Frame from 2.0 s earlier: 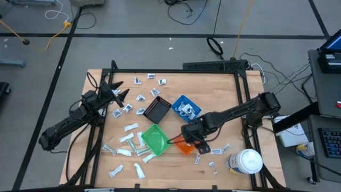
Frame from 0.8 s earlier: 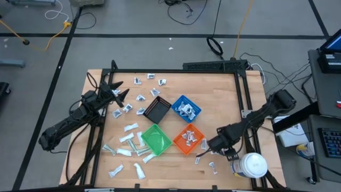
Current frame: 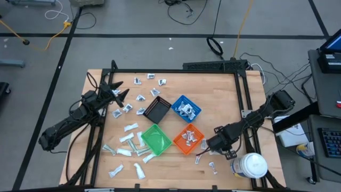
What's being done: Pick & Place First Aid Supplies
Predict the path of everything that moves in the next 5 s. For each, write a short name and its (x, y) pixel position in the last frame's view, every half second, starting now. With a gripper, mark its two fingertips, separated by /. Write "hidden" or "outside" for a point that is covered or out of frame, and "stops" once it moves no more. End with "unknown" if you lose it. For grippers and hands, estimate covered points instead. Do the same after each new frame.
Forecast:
robot's right gripper: (222, 148)/(221, 147) (223, 140)/(223, 140) (218, 135)/(218, 135) (198, 137)/(198, 137) (189, 137)/(189, 137) (187, 142)/(186, 140) (187, 139)/(188, 132) (195, 145)/(196, 138) (210, 146)/(210, 140) (213, 153)/(213, 147) (212, 152)/(213, 148)

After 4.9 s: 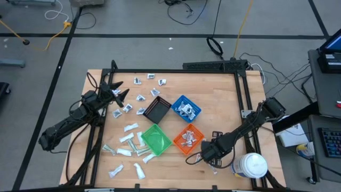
robot's right gripper: (213, 153)/(213, 147) (214, 147)/(214, 147) (215, 142)/(215, 142) (195, 137)/(195, 137) (188, 138)/(188, 138) (187, 139)/(187, 138) (186, 140)/(188, 133) (190, 137)/(196, 133) (200, 152)/(206, 150) (207, 166)/(213, 163) (210, 171)/(215, 167)

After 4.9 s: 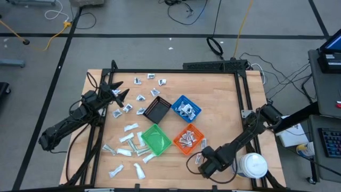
robot's right gripper: (209, 170)/(214, 167) (211, 171)/(212, 170) (213, 161)/(213, 161) (214, 153)/(214, 153) (197, 140)/(197, 140) (191, 134)/(191, 134) (188, 138)/(188, 138) (188, 141)/(189, 135) (185, 137)/(191, 130) (189, 145)/(197, 140) (201, 148)/(209, 145)

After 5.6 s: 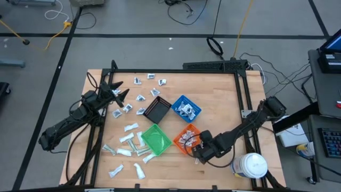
robot's right gripper: (197, 150)/(205, 147) (200, 147)/(207, 144) (205, 146)/(206, 145) (215, 144)/(215, 144) (205, 139)/(205, 139) (193, 138)/(193, 138) (191, 139)/(191, 137) (190, 142)/(193, 136) (194, 147)/(199, 144) (198, 155)/(204, 152) (196, 157)/(202, 154)

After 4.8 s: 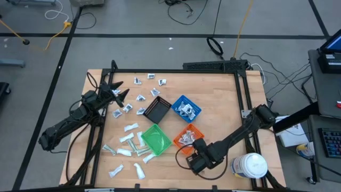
robot's right gripper: (196, 157)/(202, 154) (195, 159)/(201, 156) (196, 160)/(199, 158) (201, 155)/(201, 155) (201, 147)/(201, 147) (194, 132)/(194, 132) (188, 136)/(188, 136) (187, 138)/(186, 130) (184, 117)/(184, 108) (197, 96)/(201, 88) (211, 87)/(217, 80)

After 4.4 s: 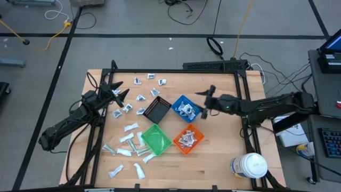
robot's left gripper: (123, 82)/(129, 89) (123, 82)/(129, 89) (123, 82)/(129, 89) (123, 82)/(129, 89) (123, 82)/(129, 89) (123, 82)/(129, 89) (122, 82)/(128, 88) (133, 92)/(137, 97) (138, 109)/(141, 115) (137, 116)/(139, 123) (124, 120)/(129, 130)
robot's right gripper: (191, 101)/(195, 92) (209, 88)/(214, 80) (216, 87)/(222, 81) (223, 84)/(230, 78) stops

